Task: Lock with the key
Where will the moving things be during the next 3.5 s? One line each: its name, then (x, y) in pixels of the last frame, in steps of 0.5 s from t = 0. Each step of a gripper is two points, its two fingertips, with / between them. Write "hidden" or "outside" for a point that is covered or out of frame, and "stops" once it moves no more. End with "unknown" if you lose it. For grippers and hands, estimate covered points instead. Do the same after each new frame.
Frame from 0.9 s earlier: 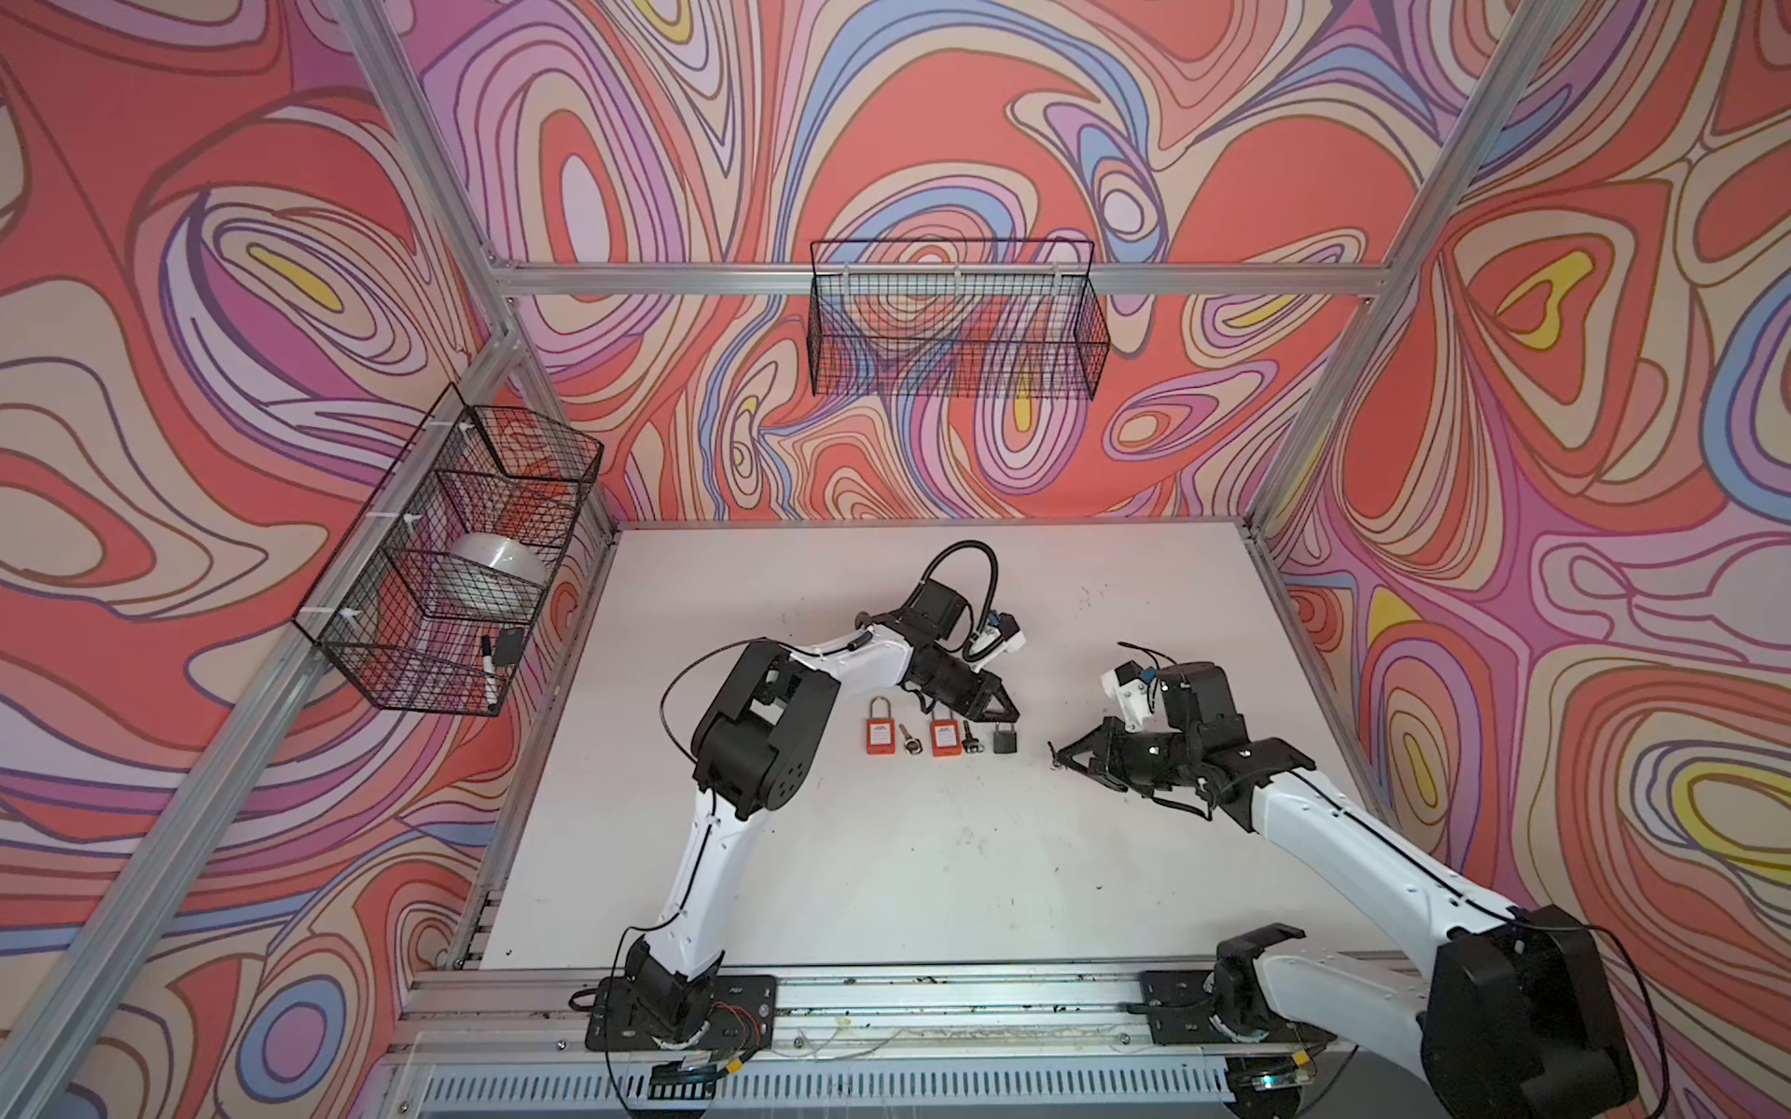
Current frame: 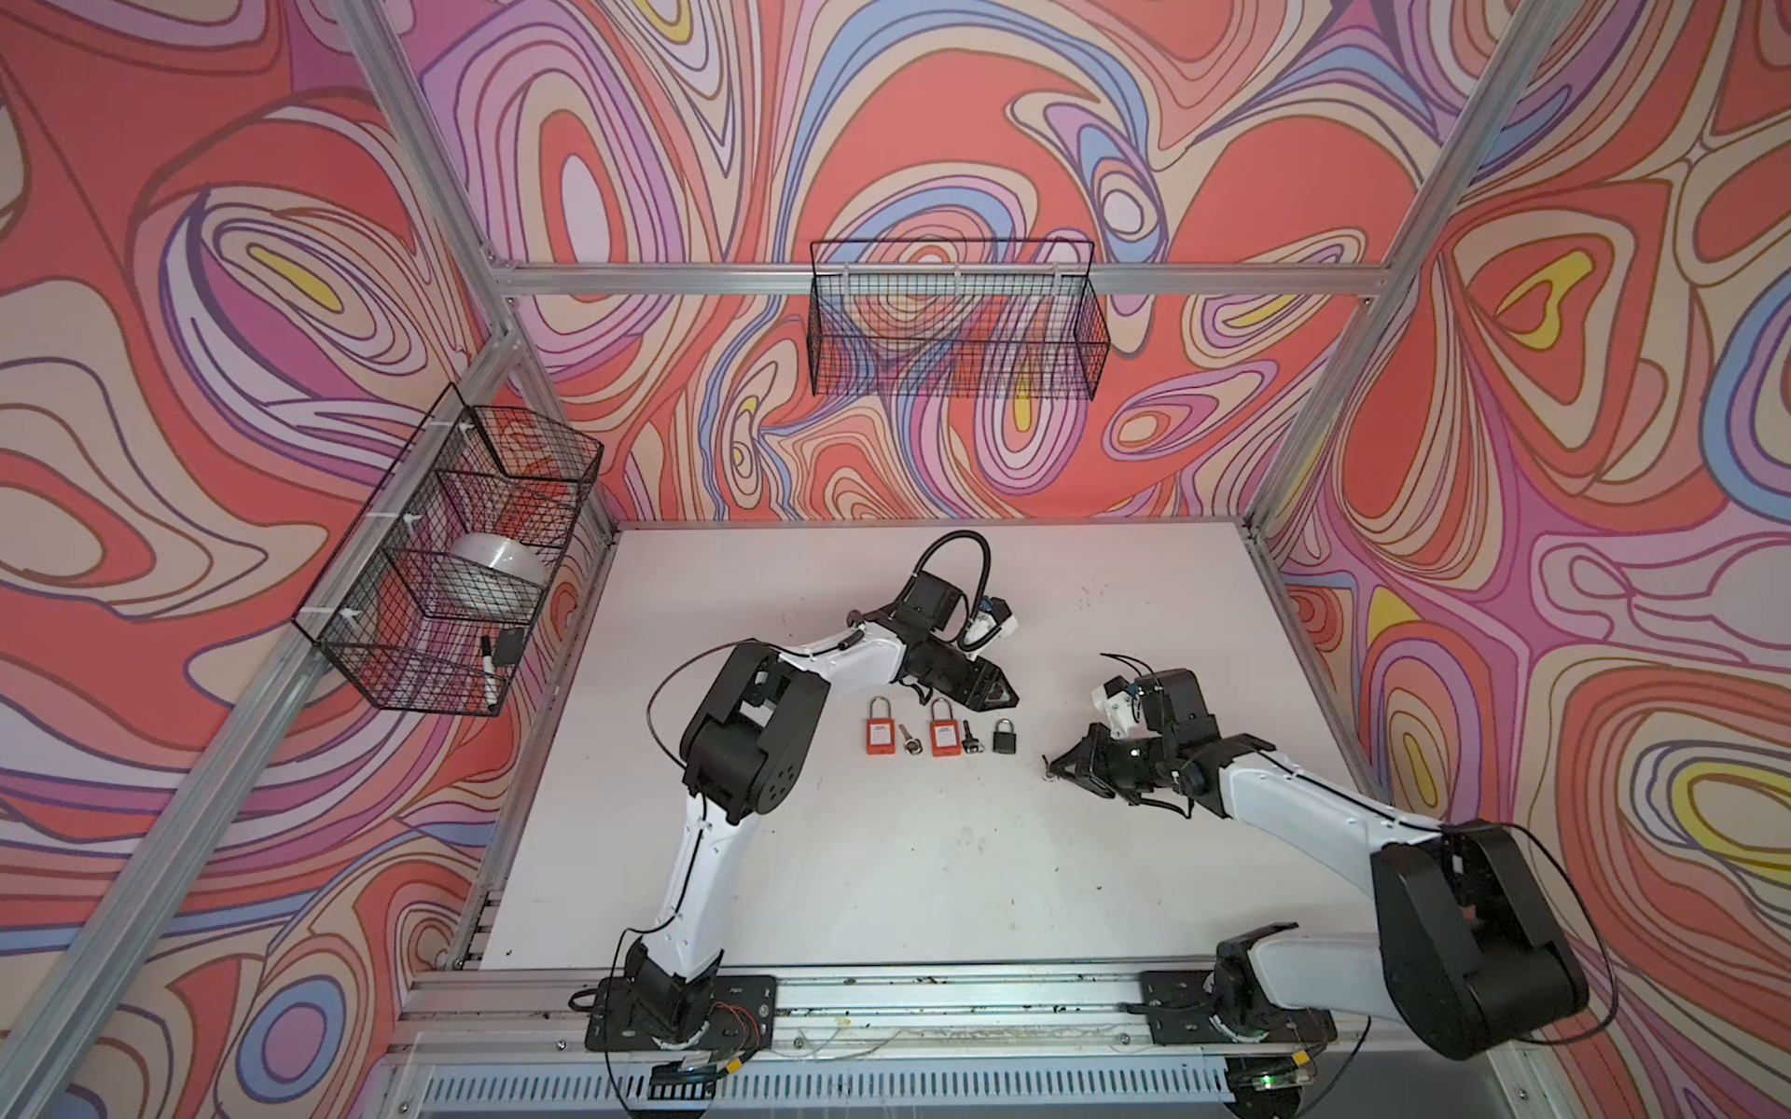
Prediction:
robot's left gripper: (1002, 693)/(1016, 701) (956, 638)/(976, 649) (928, 654)/(950, 664) (874, 636)/(925, 655) (728, 638)/(802, 642) (686, 683)/(761, 681) (677, 695)/(746, 690) (677, 677)/(745, 671)
robot's right gripper: (1053, 767)/(1053, 767) (1039, 759)/(1039, 759) (1030, 739)/(1030, 739) (1024, 691)/(1069, 714) (1119, 645)/(1187, 656) (1153, 663)/(1219, 676) (1139, 638)/(1203, 647) (1138, 642)/(1201, 651)

